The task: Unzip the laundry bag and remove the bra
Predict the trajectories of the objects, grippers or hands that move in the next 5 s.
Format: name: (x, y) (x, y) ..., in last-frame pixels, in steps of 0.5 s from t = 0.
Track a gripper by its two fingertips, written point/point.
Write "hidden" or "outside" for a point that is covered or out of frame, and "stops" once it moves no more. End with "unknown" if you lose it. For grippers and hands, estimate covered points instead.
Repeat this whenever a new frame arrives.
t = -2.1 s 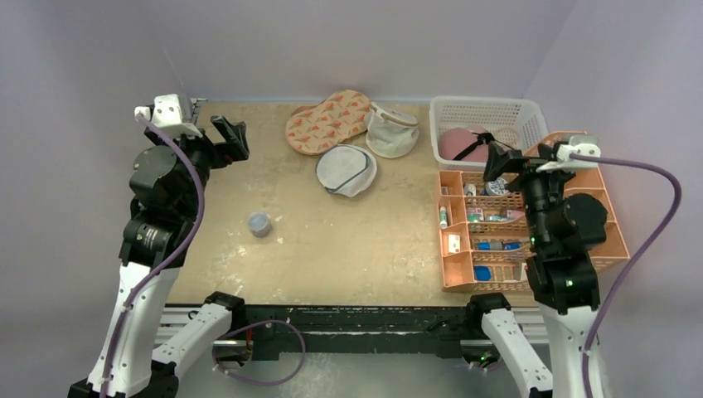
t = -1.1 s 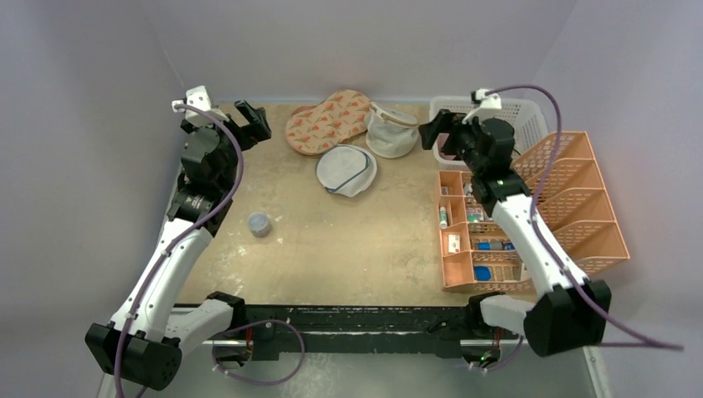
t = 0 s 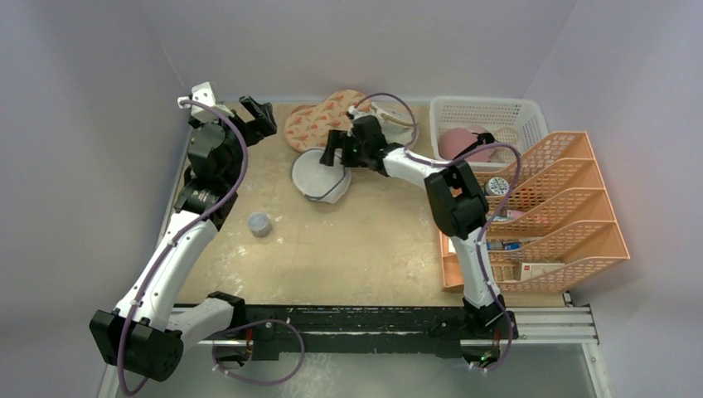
peach patterned laundry bag: (327, 121) (327, 121) (327, 121) (325, 129) (323, 144) (333, 175) (343, 184) (351, 179) (350, 180) (347, 181) (341, 185)
round white mesh bag with dark trim: (321, 175) (296, 188) (295, 188) (294, 192) (293, 204) (297, 237) (292, 241) (272, 237) (250, 224) stops
small grey jar: (259, 224) (259, 224) (259, 224) (259, 224) (258, 225) (254, 231) (250, 230) (235, 227) hidden hidden hidden
robot's left gripper: (236, 115)/(269, 104) (236, 116)/(270, 105) (236, 116)/(270, 105) (242, 118)/(275, 107) (244, 118)/(276, 107) (247, 119)/(280, 108) (251, 121)/(282, 111) (243, 122)/(275, 111) (240, 122)/(273, 110) (241, 122)/(274, 110) (246, 123)/(279, 112)
robot's right gripper: (321, 162)/(344, 162) (287, 152)/(309, 148) (317, 104)/(341, 103) (309, 124)/(330, 126) (304, 155)/(326, 153) (327, 189)/(350, 184) (340, 214)/(364, 203) (293, 243)/(309, 235) (273, 224)/(293, 213) (346, 157)/(370, 152) (341, 194)/(364, 186)

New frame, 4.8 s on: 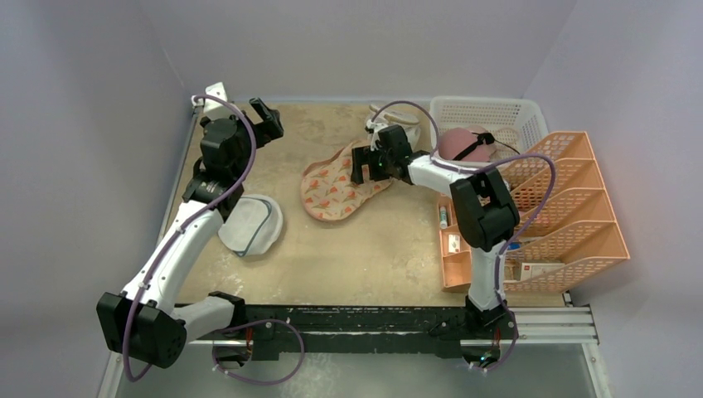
peach patterned laundry bag: (347, 181) (332, 190) (328, 192) (328, 192) (328, 193) (328, 194) (332, 196) stops
robot's left gripper: (244, 123)/(277, 112) (256, 126)/(288, 116) (309, 145)/(339, 148) (355, 188)/(375, 201) (358, 197)/(371, 207) (364, 204)/(365, 205) (366, 199)/(367, 200) stops
robot's right gripper: (352, 180)/(376, 174) (335, 188)/(359, 178) (398, 174)/(427, 172) (410, 179)/(440, 177) (411, 188)/(440, 186) (407, 196)/(434, 195) (387, 202)/(401, 199) (375, 206)/(382, 204) (373, 200)/(377, 199) (375, 199)/(375, 199) (393, 192)/(393, 192)

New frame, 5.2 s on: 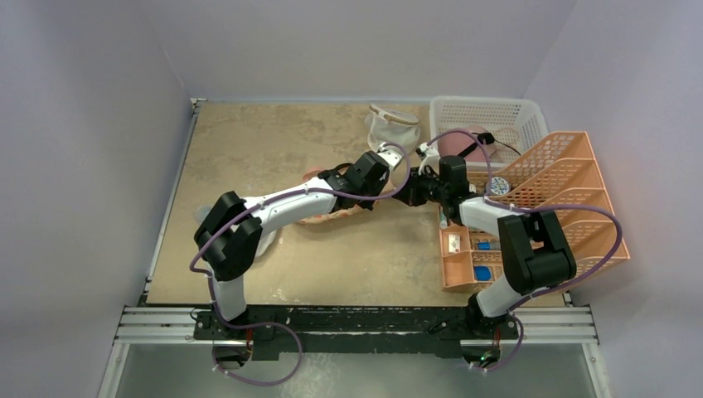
peach patterned laundry bag: (337, 195) (338, 196) (338, 197) (337, 190) (341, 188) (345, 191) (346, 191) (345, 189) (346, 185) (353, 180) (354, 184)
robot's left gripper: (368, 196)/(369, 197) (371, 197)/(385, 208) (373, 199)/(376, 201) (372, 196)/(374, 198) (364, 188)/(381, 201) (360, 177)/(381, 190) (368, 186)/(386, 198) (372, 197)/(376, 200) (369, 194)/(372, 195) (359, 189)/(375, 200) (362, 185)/(376, 196)
robot's right gripper: (394, 193)/(394, 193) (383, 201)/(383, 201) (381, 202)/(381, 202) (393, 194)/(393, 194) (393, 191)/(393, 191) (385, 196)/(385, 196) (381, 199)/(381, 199) (382, 199)/(382, 199) (396, 191)/(396, 191) (383, 193)/(383, 193) (374, 194)/(374, 194)

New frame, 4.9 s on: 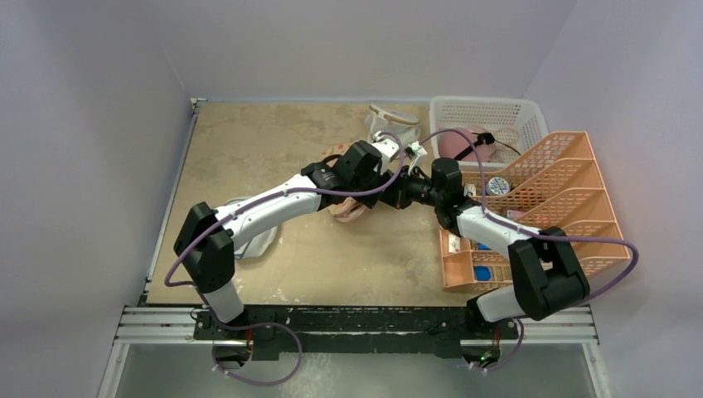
peach patterned laundry bag: (354, 184) (354, 184) (354, 187) (358, 193) (350, 198) (351, 198) (352, 197) (351, 199) (344, 207) stops
robot's left gripper: (362, 184)/(377, 196) (367, 192)/(369, 194) (352, 204)/(353, 204) (340, 208)/(355, 220) (344, 206)/(362, 220) (347, 210)/(348, 211) (345, 208)/(347, 208) (340, 206)/(353, 217) (344, 201)/(362, 216) (348, 207)/(351, 210) (346, 205)/(347, 206)
robot's right gripper: (374, 195)/(374, 195) (374, 196)/(374, 196) (376, 201)/(376, 201) (373, 202)/(373, 202) (360, 207)/(360, 207) (361, 206)/(361, 206) (379, 197)/(379, 197) (381, 197)/(381, 197) (365, 205)/(365, 205) (363, 205)/(363, 205) (384, 198)/(384, 198)

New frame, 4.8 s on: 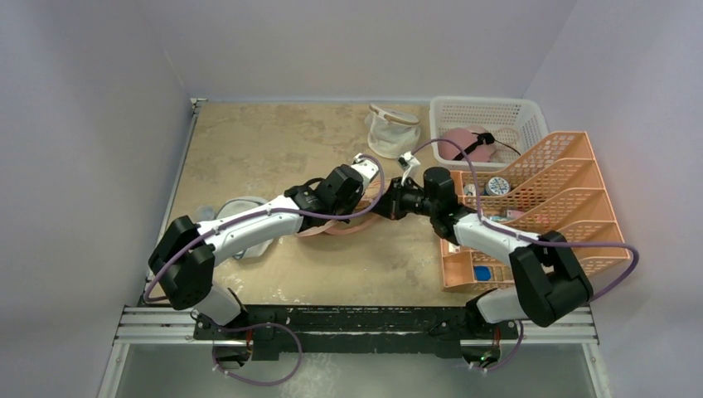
peach patterned laundry bag: (342, 208) (345, 208) (344, 215) (339, 217) (336, 216) (338, 214) (337, 217) (330, 216) (328, 213) (333, 209) (333, 208)
robot's left gripper: (346, 205)/(348, 206) (342, 205)/(347, 209) (347, 188)/(367, 204) (367, 204)/(382, 215) (367, 206)/(370, 208) (362, 201)/(363, 202) (360, 205)/(374, 219) (362, 208)/(376, 222) (365, 211)/(365, 212) (357, 204)/(358, 205) (361, 209)/(362, 210)
robot's right gripper: (370, 207)/(370, 207) (394, 196)/(394, 196) (385, 203)/(385, 203) (380, 206)/(380, 206) (378, 207)/(378, 207) (389, 203)/(389, 203) (386, 209)/(386, 209) (377, 213)/(377, 213) (378, 211)/(378, 211) (385, 203)/(385, 203) (384, 200)/(384, 200)

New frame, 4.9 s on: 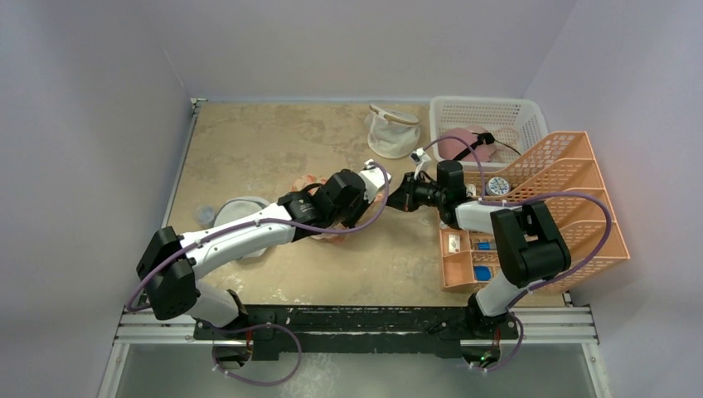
peach patterned laundry bag: (333, 208) (333, 208) (340, 221) (340, 223) (340, 222) (342, 222) (341, 222) (338, 225) (345, 220) (351, 215) (353, 212)
robot's left gripper: (360, 209)/(361, 210) (358, 205)/(367, 213) (335, 171)/(359, 185) (264, 150)/(297, 146) (216, 155)/(248, 139) (220, 155)/(252, 140) (220, 155)/(252, 140) (221, 155)/(253, 140) (231, 155)/(263, 142) (238, 156)/(270, 145) (240, 156)/(272, 145)
robot's right gripper: (384, 200)/(384, 200) (385, 200)/(386, 199) (392, 199)/(408, 194) (349, 222)/(369, 207) (322, 248)/(343, 226) (334, 248)/(346, 233) (339, 239)/(340, 238) (330, 233)/(330, 233) (358, 203)/(358, 203) (387, 181)/(398, 177) (355, 194)/(377, 180)

